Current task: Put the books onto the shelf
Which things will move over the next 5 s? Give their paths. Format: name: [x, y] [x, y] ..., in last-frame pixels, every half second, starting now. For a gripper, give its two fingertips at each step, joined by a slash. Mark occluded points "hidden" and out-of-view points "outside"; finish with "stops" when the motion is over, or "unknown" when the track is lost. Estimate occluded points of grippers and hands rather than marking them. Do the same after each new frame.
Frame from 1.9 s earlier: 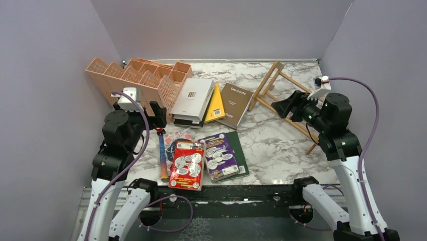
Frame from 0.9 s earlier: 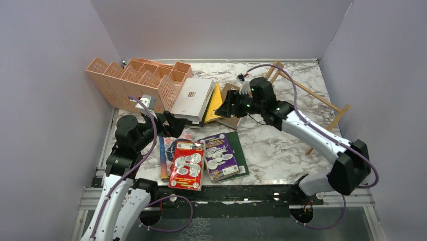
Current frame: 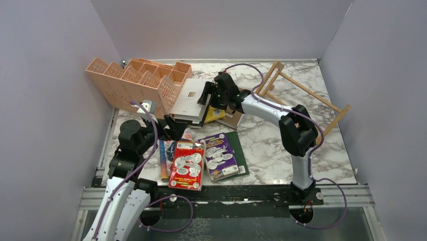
white hardcover book: [193, 100] [193, 100] [192, 100] [192, 99] [191, 96] [196, 96] [224, 84] [255, 76] [285, 70] [307, 66] [296, 72]
robot's right gripper: [199, 103]/[212, 106] [198, 101]/[208, 105] [197, 102]/[206, 107] [194, 101]/[202, 107] [191, 97]/[198, 102] [196, 98]/[201, 102] [230, 90]/[233, 93] [264, 69]/[270, 71] [292, 68]/[301, 72] [292, 76]/[301, 80] [277, 85]/[285, 88]

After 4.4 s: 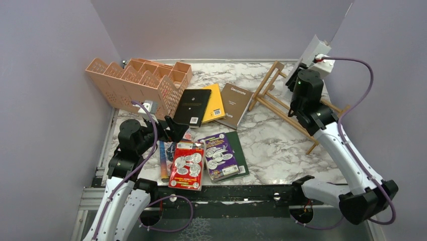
white hardcover book: [309, 65] [298, 71] [287, 77] [277, 82] stops
yellow book: [210, 104] [210, 104] [210, 104] [210, 104] [210, 104] [210, 104] [210, 104] [210, 104] [209, 104] [211, 108] [215, 113]
robot's right gripper: [296, 73]/[305, 77] [279, 83]/[288, 87] [274, 85]/[282, 89] [267, 86]/[278, 92] [260, 86]/[272, 92] [261, 88]/[274, 94] [245, 109]/[256, 111] [219, 114]/[232, 115] [211, 111]/[222, 112] [213, 114]/[213, 114] [221, 116]/[221, 116]

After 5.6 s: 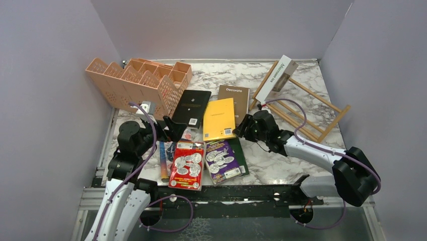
yellow book: [220, 119] [217, 119] [215, 119] [222, 110] [228, 104] [226, 108] [225, 110] [228, 116] [249, 96] [281, 78] [286, 86]
robot's left gripper: [170, 121]/[186, 124] [170, 121]/[186, 124] [171, 122]/[187, 124] [176, 122]/[191, 125] [188, 114]/[199, 116] [205, 116]/[213, 117] [210, 117]/[210, 117] [212, 121]/[212, 121] [198, 110]/[209, 115] [189, 115]/[203, 120] [187, 116]/[201, 121]
robot's right gripper: [234, 131]/[242, 134] [224, 130]/[231, 134] [219, 127]/[223, 130] [226, 124]/[226, 124] [238, 118]/[239, 118] [237, 125]/[238, 125] [236, 127]/[236, 127] [231, 128]/[232, 126] [243, 108]/[244, 107] [283, 86]/[286, 86] [288, 91]/[290, 92]

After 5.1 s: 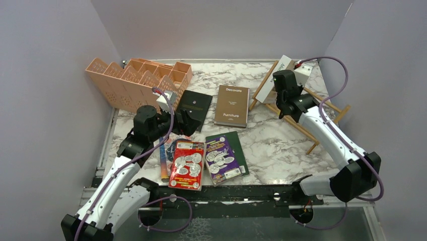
robot's left gripper: [187, 116]/[201, 121] [185, 117]/[200, 122] [185, 118]/[200, 122] [186, 118]/[200, 123] [187, 119]/[202, 124] [204, 116]/[219, 117] [210, 115]/[224, 114] [215, 118]/[223, 116] [217, 119]/[221, 118] [220, 118]/[220, 118] [221, 112]/[221, 112]
robot's right gripper: [288, 93]/[291, 94] [284, 93]/[287, 94] [277, 89]/[284, 92] [275, 87]/[280, 91] [267, 90]/[276, 94] [261, 117]/[270, 119] [256, 132]/[264, 134] [251, 130]/[259, 134] [246, 122]/[253, 126] [242, 118]/[249, 121] [245, 113]/[252, 118]

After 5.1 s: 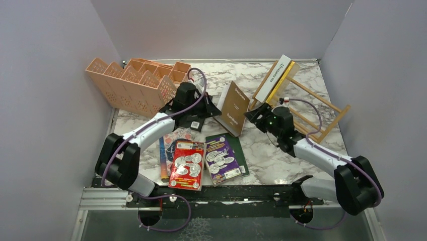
brown Decorate Furniture book: [232, 109] [230, 117] [227, 120] [225, 121] [224, 121] [229, 112] [251, 79] [268, 80] [284, 80] [297, 81] [292, 82]
robot's left gripper: [221, 112]/[221, 112] [216, 125]/[216, 125] [211, 134]/[211, 134] [206, 136]/[206, 136] [206, 136]/[206, 136] [200, 129]/[213, 127] [194, 115]/[208, 116] [189, 119]/[204, 121] [186, 123]/[201, 125] [182, 124]/[198, 126] [181, 124]/[197, 126]
robot's right gripper: [245, 114]/[252, 120] [242, 128]/[251, 137] [234, 128]/[240, 138] [231, 128]/[233, 134] [230, 129]/[232, 134] [234, 124]/[237, 127] [252, 96]/[257, 97] [297, 84]/[306, 88] [295, 97]/[304, 101] [284, 95]/[293, 98] [274, 99]/[286, 104]

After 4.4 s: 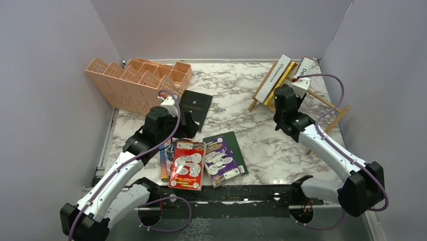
brown Decorate Furniture book: [298, 81] [293, 82] [289, 83] stops
floral Little Women book: [179, 148] [179, 148] [179, 148] [179, 148] [179, 148] [179, 148] [179, 148] [179, 148] [179, 148] [180, 147] [192, 123]
robot's left gripper: [182, 124]/[198, 126] [181, 124]/[197, 126] [181, 124]/[197, 126] [181, 124]/[197, 126] [181, 124]/[197, 126] [183, 126]/[199, 128] [185, 122]/[201, 125] [179, 123]/[196, 124] [174, 123]/[191, 123] stops
robot's right gripper: [285, 95]/[294, 99] [276, 99]/[287, 103] [272, 99]/[282, 103] [273, 105]/[282, 108] [265, 91]/[282, 96] [258, 91]/[276, 93] [227, 113]/[238, 108] [204, 129]/[215, 127] [184, 134]/[193, 132] [189, 134]/[189, 134] [200, 107]/[200, 107]

